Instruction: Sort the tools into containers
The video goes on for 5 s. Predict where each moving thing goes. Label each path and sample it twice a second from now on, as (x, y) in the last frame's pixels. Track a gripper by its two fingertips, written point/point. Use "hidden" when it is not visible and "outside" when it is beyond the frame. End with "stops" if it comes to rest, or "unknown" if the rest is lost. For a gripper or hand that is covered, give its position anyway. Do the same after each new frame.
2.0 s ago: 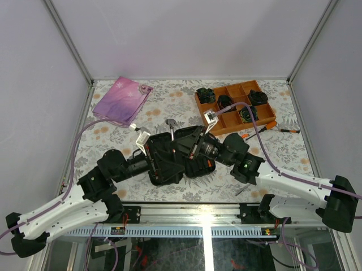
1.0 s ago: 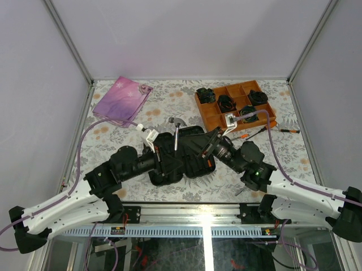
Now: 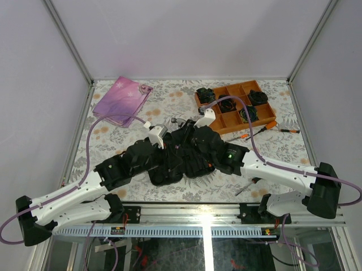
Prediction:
claw hammer with black handle: (177, 143) (186, 145) (195, 147) (192, 151) (181, 145) (174, 141) (173, 142) (172, 142) (173, 144) (176, 148) (171, 151)
robot's left gripper: (179, 159)/(182, 159) (174, 155)/(185, 159) (159, 145)/(173, 145) (163, 152)/(174, 153) (171, 152)/(179, 153) (177, 153)/(180, 154) (177, 155)/(178, 155) (176, 155)/(177, 155) (175, 155)/(177, 155) (160, 145)/(173, 146) (143, 134)/(158, 132)
robot's right gripper: (173, 132)/(176, 133) (180, 134)/(181, 134) (193, 131)/(194, 131) (183, 137)/(184, 137) (173, 131)/(173, 132) (164, 128)/(164, 129) (165, 127)/(169, 129) (168, 136)/(173, 137) (169, 136)/(170, 136) (177, 140)/(178, 140) (166, 144)/(167, 144)

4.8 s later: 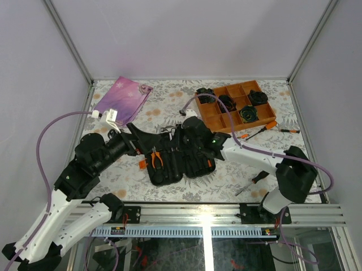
robot's left gripper: (146, 136)/(161, 135) (140, 133)/(154, 131) (137, 127)/(151, 126) (138, 125)/(151, 128) (139, 123)/(151, 126) (138, 124)/(150, 128) (136, 125)/(149, 130) (137, 125)/(150, 130) (138, 125)/(150, 131) (133, 125)/(148, 127) (133, 130)/(150, 128)
robot's right gripper: (170, 144)/(171, 144) (168, 145)/(170, 145) (165, 145)/(166, 145) (164, 148)/(165, 148) (161, 150)/(165, 150) (163, 146)/(168, 146) (166, 146)/(167, 146) (164, 145)/(165, 145) (165, 148)/(166, 147) stops

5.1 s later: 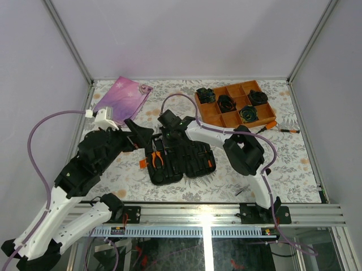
large black and orange screwdriver: (253, 183) (253, 183) (253, 183) (253, 183) (253, 183) (253, 183) (253, 182) (250, 180) (248, 173) (218, 164) (189, 163)
robot's left gripper: (134, 132)/(153, 129) (129, 136)/(148, 131) (124, 137)/(144, 131) (123, 140)/(144, 135) (131, 148)/(151, 144) (132, 149)/(152, 145) (134, 152)/(154, 147) (136, 156)/(155, 151) (136, 156)/(155, 150) (138, 151)/(157, 147) (140, 147)/(158, 145)
robot's right gripper: (166, 149)/(166, 149) (167, 152)/(167, 152) (164, 149)/(168, 148) (198, 143)/(205, 143) (232, 162)/(246, 166) (248, 165)/(261, 174) (247, 172)/(260, 181) (248, 176)/(254, 180) (248, 167)/(252, 171) (220, 153)/(223, 153) (184, 167)/(187, 163)

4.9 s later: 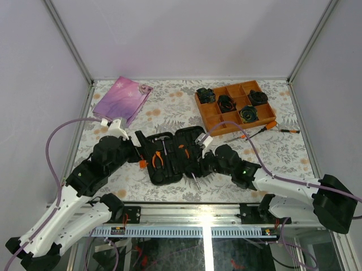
large black and orange screwdriver: (189, 165) (188, 150) (188, 136) (186, 138) (179, 150) (177, 156) (180, 157) (181, 157) (177, 154) (170, 149) (166, 146)
robot's left gripper: (140, 147)/(158, 145) (140, 145)/(158, 144) (140, 145)/(158, 143) (141, 149)/(159, 145) (147, 142)/(164, 142) (164, 152)/(180, 157) (170, 157)/(183, 162) (178, 160)/(182, 162) (174, 158)/(179, 159) (164, 152)/(169, 153) (160, 151)/(165, 152)
robot's right gripper: (186, 167)/(189, 164) (185, 152)/(187, 147) (184, 137)/(188, 134) (187, 138)/(191, 136) (179, 156)/(180, 150) (185, 159)/(185, 153) (185, 159)/(185, 153) (185, 159)/(184, 153) (185, 158)/(185, 148) (189, 153)/(197, 140) (178, 146)/(187, 145)

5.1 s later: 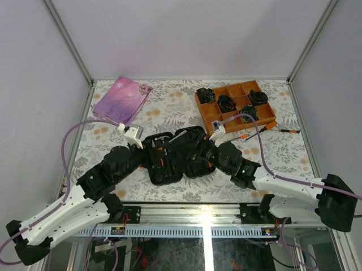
large black and orange screwdriver: (165, 145) (169, 145) (171, 144) (174, 146) (178, 151) (177, 157) (166, 164) (163, 164) (164, 164) (165, 162) (165, 161)
robot's left gripper: (159, 150)/(164, 151) (162, 148)/(167, 150) (165, 149)/(169, 151) (164, 148)/(171, 150) (157, 148)/(168, 151) (155, 143)/(166, 145) (157, 142)/(168, 143) (163, 142)/(168, 142) (167, 142)/(168, 142) (165, 143)/(166, 143) (163, 142)/(164, 142)
robot's right gripper: (174, 145)/(183, 146) (176, 136)/(180, 144) (166, 138)/(168, 143) (166, 138)/(167, 141) (177, 142)/(180, 143) (171, 159)/(174, 157) (159, 168)/(161, 166) (156, 168)/(158, 166) (158, 167)/(160, 165) (162, 163)/(167, 157) (162, 165)/(167, 160)

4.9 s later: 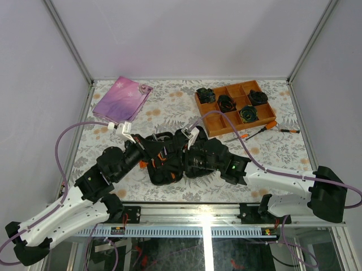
large black and orange screwdriver: (165, 161) (166, 160) (175, 159) (189, 151) (191, 154) (192, 155) (192, 157) (192, 157) (191, 158) (195, 158) (193, 154)
robot's left gripper: (163, 142)/(164, 142) (162, 142)/(163, 142) (147, 144)/(157, 142) (143, 151)/(156, 148) (135, 153)/(146, 147) (134, 165)/(145, 157) (137, 161)/(147, 154) (141, 155)/(148, 151) (145, 152)/(147, 151) (150, 155)/(151, 155) (149, 157)/(150, 157)
robot's right gripper: (161, 166)/(167, 161) (163, 163)/(166, 161) (174, 162)/(176, 161) (189, 152)/(191, 151) (190, 156)/(192, 155) (191, 158)/(193, 157) (191, 159)/(193, 159) (190, 161)/(192, 161) (190, 162)/(192, 161) (193, 161)/(196, 160) (193, 157)/(195, 157)

